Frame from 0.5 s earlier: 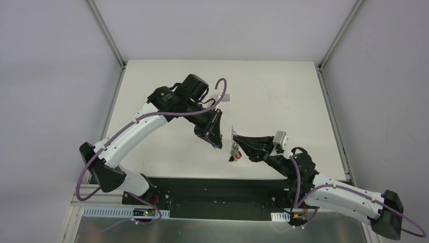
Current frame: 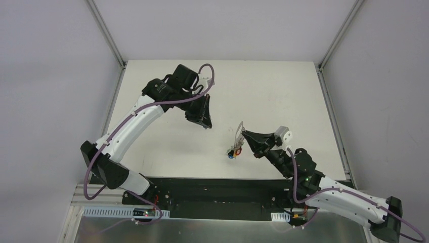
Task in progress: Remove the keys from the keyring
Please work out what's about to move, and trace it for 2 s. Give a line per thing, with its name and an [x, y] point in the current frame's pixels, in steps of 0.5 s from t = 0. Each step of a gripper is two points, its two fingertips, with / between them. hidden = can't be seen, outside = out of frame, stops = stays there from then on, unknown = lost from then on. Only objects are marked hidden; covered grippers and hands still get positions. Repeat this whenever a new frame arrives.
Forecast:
large metal keyring with colored keys: [237, 142] [267, 121] [296, 100] [285, 89] [281, 87]
yellow-capped key: [235, 155] [210, 129] [186, 104] stops
blue-capped key: [231, 156] hidden hidden [174, 101] [174, 101]
robot's left gripper: [211, 126]/[212, 126] [199, 112]/[200, 112] [181, 106]/[182, 106] [168, 105]/[186, 100] [146, 92]/[167, 86]
robot's right gripper: [243, 131]/[243, 131] [270, 91]/[270, 91] [300, 76]/[300, 76] [300, 62]/[318, 71] [319, 70]/[336, 85]

